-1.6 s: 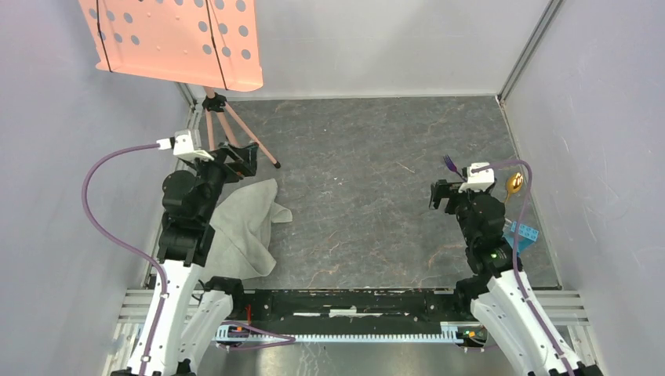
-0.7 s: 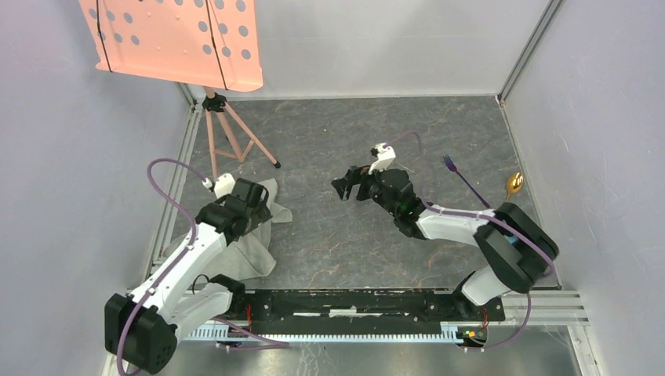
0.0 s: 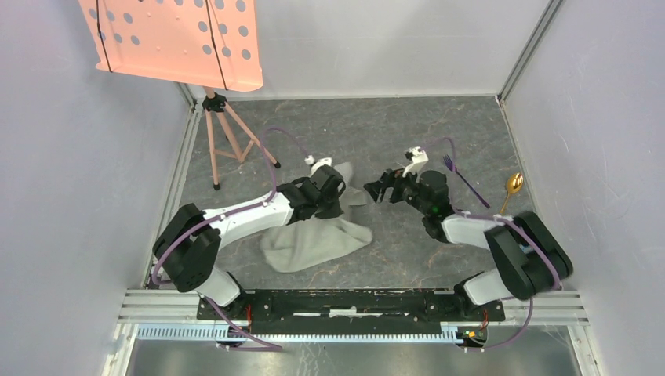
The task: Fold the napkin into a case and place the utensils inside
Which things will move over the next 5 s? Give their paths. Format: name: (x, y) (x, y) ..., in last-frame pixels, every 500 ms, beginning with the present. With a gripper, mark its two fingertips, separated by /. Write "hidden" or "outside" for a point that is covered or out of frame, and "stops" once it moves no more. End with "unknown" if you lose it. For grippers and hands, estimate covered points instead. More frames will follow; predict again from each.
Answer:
gray cloth napkin: (319, 224) (325, 223) (330, 222) (330, 222) (331, 222) (337, 222) (339, 222) (338, 217) (337, 210) (335, 204) (330, 204)
robot's left gripper: (339, 210)/(339, 210) (320, 215)/(320, 215) (323, 222)/(323, 222) (330, 219)/(330, 219) (342, 222)/(342, 222) (326, 221)/(346, 226) (310, 228)/(328, 231) (312, 232)/(312, 232) (294, 217)/(294, 217) (265, 189)/(265, 189) (244, 156)/(244, 156)
robot's right gripper: (364, 185)/(384, 179) (371, 197)/(388, 186) (353, 222)/(367, 215) (358, 231)/(369, 238) (360, 213)/(360, 213) (399, 193)/(399, 193) (390, 208)/(404, 206) (375, 216)/(396, 206) (397, 212)/(397, 212) (405, 183)/(405, 183) (430, 145)/(430, 145)

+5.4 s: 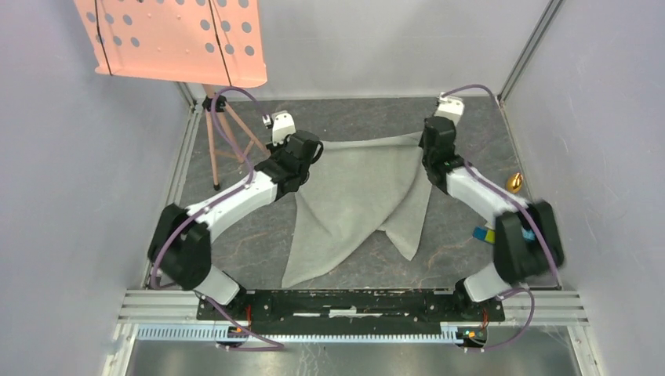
gray cloth napkin: (356, 199) (352, 196) (352, 196) (351, 195) (354, 199) (360, 209) (362, 212) (362, 212) (362, 205) (362, 195) (362, 194)
robot's left gripper: (282, 151)/(282, 151) (268, 171)/(294, 160) (273, 239)/(297, 225) (279, 258)/(300, 243) (275, 254)/(297, 238) (282, 238)/(306, 226) (306, 207)/(328, 195) (303, 199)/(324, 186) (291, 190)/(311, 175) (288, 177)/(310, 166) (304, 197)/(328, 190)
robot's right gripper: (435, 129)/(435, 129) (408, 161)/(432, 158) (412, 226)/(434, 226) (406, 241)/(413, 242) (422, 236)/(422, 236) (433, 235)/(456, 237) (393, 152)/(418, 154) (393, 148)/(414, 152) (400, 132)/(422, 137) (408, 123)/(431, 127) (391, 145)/(417, 144)

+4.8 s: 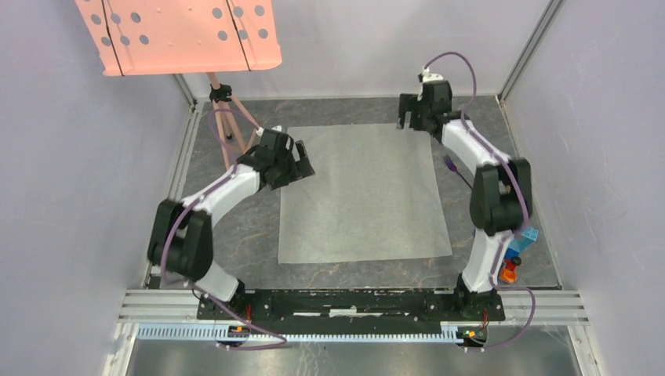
gray cloth napkin: (362, 194) (362, 194) (361, 194) (361, 194) (361, 194) (361, 194) (361, 194) (356, 193) (351, 191) (352, 210) (364, 222)
robot's left gripper: (290, 183)/(314, 173) (304, 231)/(329, 226) (296, 231)/(320, 226) (284, 232)/(309, 226) (277, 244)/(303, 234) (265, 266)/(282, 252) (274, 268)/(287, 254) (283, 263)/(286, 260) (281, 219)/(281, 219) (223, 184)/(223, 184) (279, 127)/(279, 127)
robot's right gripper: (400, 122)/(426, 123) (416, 199)/(444, 200) (443, 250)/(458, 256) (440, 249)/(452, 254) (442, 251)/(446, 253) (444, 250)/(444, 250) (443, 250)/(443, 250) (443, 248)/(443, 248) (431, 207)/(431, 207) (489, 187)/(489, 187) (449, 143)/(449, 143)

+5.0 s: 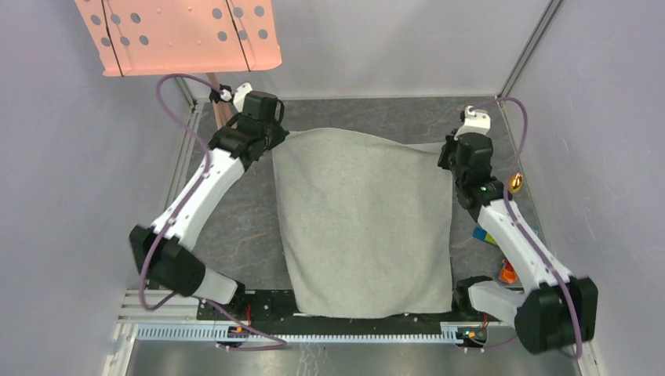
gray cloth napkin: (365, 223) (356, 210) (354, 223) (351, 199) (351, 204) (353, 220) stops
robot's left gripper: (280, 132)/(280, 132) (286, 136)/(286, 136) (271, 175)/(271, 175) (264, 140)/(264, 140) (269, 150)/(269, 150) (276, 236)/(276, 236) (280, 259)/(280, 259) (276, 269)/(276, 269) (277, 271)/(277, 271) (279, 272)/(279, 272) (278, 263)/(278, 263)
robot's right gripper: (447, 145)/(447, 145) (428, 137)/(428, 137) (424, 175)/(424, 175) (415, 113)/(415, 113) (415, 134)/(415, 134) (428, 212)/(428, 212) (434, 224)/(434, 224) (433, 242)/(433, 242) (434, 241)/(434, 241) (435, 236)/(435, 236) (434, 232)/(434, 232)

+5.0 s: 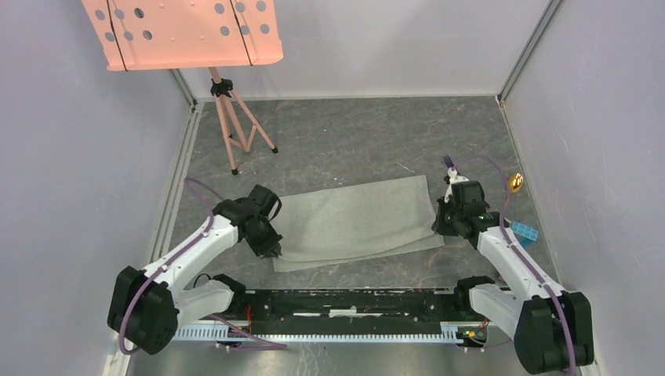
robot's left gripper: (279, 254)/(279, 254) (274, 173)/(274, 173) (270, 238)/(270, 238) (275, 255)/(275, 255) (274, 263)/(274, 263) (273, 266)/(273, 266) (274, 267)/(274, 267) (275, 265)/(275, 265) (276, 265)/(276, 265) (271, 268)/(277, 265) (273, 257)/(296, 244)
robot's right gripper: (434, 227)/(434, 227) (420, 151)/(420, 151) (420, 209)/(420, 209) (424, 225)/(424, 225) (429, 230)/(429, 230) (431, 237)/(431, 237) (433, 239)/(433, 239) (433, 239)/(433, 239) (435, 239)/(435, 239) (435, 238)/(441, 239) (414, 224)/(432, 224)

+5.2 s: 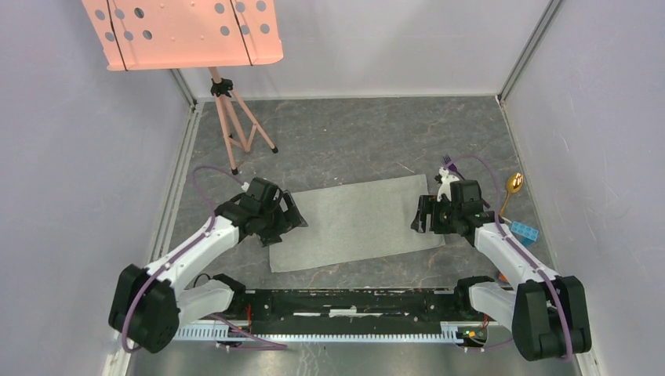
robot's left gripper: (283, 238)/(305, 224) (281, 206)/(300, 189) (277, 202)/(294, 185) (277, 192)/(294, 175) (278, 199)/(295, 182) (284, 200)/(304, 186) (289, 210)/(310, 198) (289, 213)/(311, 201) (289, 215)/(311, 203) (283, 204)/(303, 190) (280, 200)/(300, 186)
robot's right gripper: (412, 225)/(432, 225) (399, 187)/(416, 188) (399, 173)/(415, 175) (400, 165)/(418, 164) (407, 179)/(424, 180) (420, 188)/(440, 190) (438, 234)/(445, 236) (440, 234)/(443, 234) (446, 235)/(446, 235) (417, 202)/(437, 204) (404, 180)/(419, 180)

